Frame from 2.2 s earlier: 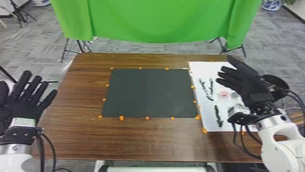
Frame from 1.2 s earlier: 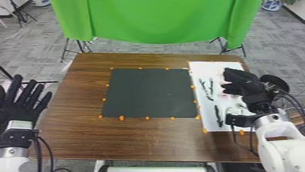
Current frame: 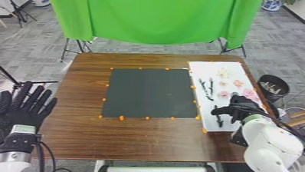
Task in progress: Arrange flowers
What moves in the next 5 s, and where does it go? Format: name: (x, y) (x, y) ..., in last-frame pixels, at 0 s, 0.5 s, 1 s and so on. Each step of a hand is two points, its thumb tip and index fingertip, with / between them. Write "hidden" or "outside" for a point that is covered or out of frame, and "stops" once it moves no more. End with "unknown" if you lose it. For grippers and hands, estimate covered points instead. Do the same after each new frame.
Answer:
single green sprig: (218, 116) (217, 116) (216, 116) (214, 117) (197, 113) (172, 106) hidden hidden hidden hidden (125, 107)
left hand: (6, 92)/(29, 83) (7, 91)/(30, 82) (8, 90)/(32, 80) (8, 90)/(31, 80) (6, 89)/(30, 79) (11, 90)/(33, 81) (23, 87)/(44, 79) (31, 83)/(52, 76) (35, 81)/(54, 74) (35, 81)/(54, 74) (27, 84)/(47, 77)
right hand: (213, 113)/(231, 106) (212, 116)/(224, 110) (211, 120)/(218, 114) (210, 122)/(214, 118) (192, 118)/(197, 113) (153, 104)/(157, 99) (132, 102)/(135, 97) (126, 107)/(128, 102) (124, 109)/(126, 104) (123, 109)/(126, 104) (119, 103)/(127, 96)

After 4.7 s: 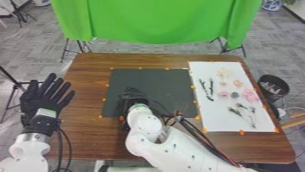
branched leafy sprig: (244, 114) (244, 114) hidden (244, 114) (244, 114) (244, 113) (243, 108) (242, 96) (205, 92) (168, 99) (151, 105)
left hand: (34, 81)/(53, 75) (23, 86)/(42, 79) (15, 91)/(35, 82) (13, 93)/(35, 83) (17, 94)/(39, 84) (20, 95)/(41, 86) (22, 96)/(43, 86) (23, 96)/(44, 86) (25, 95)/(46, 85) (32, 93)/(53, 84) (41, 91)/(61, 84)
right hand: (122, 109)/(126, 104) (117, 98)/(127, 90) (202, 82)/(217, 76) (246, 103)/(259, 97) (244, 110)/(255, 105) (245, 115)/(253, 111) (246, 113)/(252, 110) (243, 100)/(251, 102) (205, 95)/(212, 97) (168, 102)/(173, 102) (150, 108)/(154, 107)

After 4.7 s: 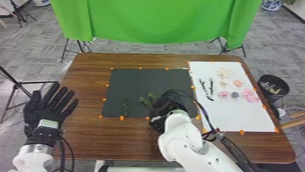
branched leafy sprig: (153, 104) (149, 105) (146, 106) stops
forked dark green sprig: (207, 89) (207, 89) (207, 89) (207, 89) (207, 89) (207, 89) (207, 89) (207, 89) (207, 90) (198, 94) (171, 98)
left hand: (37, 92)/(57, 84) (45, 90)/(64, 84) (50, 89)/(68, 83) (44, 92)/(63, 85) (38, 95)/(56, 88) (34, 95)/(53, 87) (35, 96)/(55, 88) (38, 97)/(57, 90) (38, 98)/(57, 90) (33, 98)/(53, 90) (34, 96)/(54, 88)
right hand: (153, 108)/(157, 107) (148, 108)/(152, 107) (144, 107)/(149, 106) (148, 100)/(159, 98) (176, 86)/(188, 84) (193, 89)/(204, 90) (198, 90)/(206, 92) (201, 91)/(206, 92) (203, 93)/(207, 93) (195, 95)/(199, 95) (168, 100)/(172, 100)

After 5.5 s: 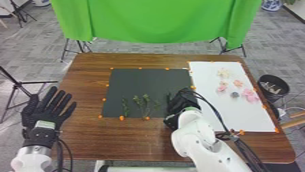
left hand: (34, 96)/(54, 88) (35, 96)/(54, 88) (35, 97)/(54, 89) (35, 96)/(54, 88) (35, 92)/(55, 84) (35, 92)/(55, 84) (36, 93)/(55, 84) (36, 93)/(55, 85) (41, 91)/(60, 83) (45, 89)/(63, 82) (44, 90)/(63, 83)
right hand: (168, 109)/(172, 107) (183, 101)/(187, 96) (197, 94)/(202, 85) (209, 90)/(213, 81) (218, 94)/(218, 85) (218, 94)/(217, 87) (211, 88)/(212, 84) (165, 86)/(166, 81) (119, 97)/(119, 91) (107, 104)/(106, 98) (110, 107)/(108, 101)

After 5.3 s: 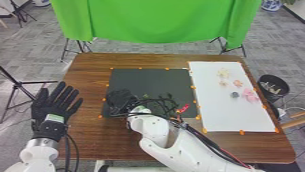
left hand: (44, 90)/(62, 83) (42, 91)/(60, 84) (37, 92)/(55, 85) (32, 94)/(50, 85) (29, 92)/(49, 84) (28, 91)/(48, 83) (31, 92)/(50, 84) (34, 92)/(53, 84) (38, 91)/(57, 83) (42, 90)/(61, 83) (45, 88)/(63, 81)
right hand: (112, 108)/(109, 102) (113, 108)/(111, 99) (128, 98)/(126, 86) (164, 87)/(163, 73) (201, 95)/(202, 85) (232, 101)/(233, 94) (234, 103)/(234, 97) (198, 99)/(198, 93) (162, 95)/(161, 89) (126, 90)/(124, 85) (126, 100)/(124, 95)

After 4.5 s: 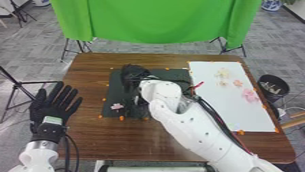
large pink flower: (250, 96) (250, 96) (250, 96) (250, 96) (250, 96) hidden (250, 96) hidden hidden (196, 78) (150, 84)
left hand: (42, 90)/(61, 83) (45, 88)/(63, 81) (46, 88)/(64, 81) (44, 90)/(62, 83) (40, 91)/(58, 84) (35, 89)/(54, 81) (35, 88)/(54, 79) (36, 91)/(56, 83) (37, 92)/(56, 85) (38, 93)/(57, 85) (40, 91)/(60, 84)
right hand: (126, 90)/(124, 85) (126, 100)/(124, 95) (126, 100)/(124, 94) (125, 95)/(122, 86) (155, 83)/(156, 72) (217, 81)/(223, 70) (243, 98)/(246, 92) (247, 102)/(247, 96) (234, 91)/(234, 85) (194, 78)/(194, 73) (149, 85)/(147, 79)

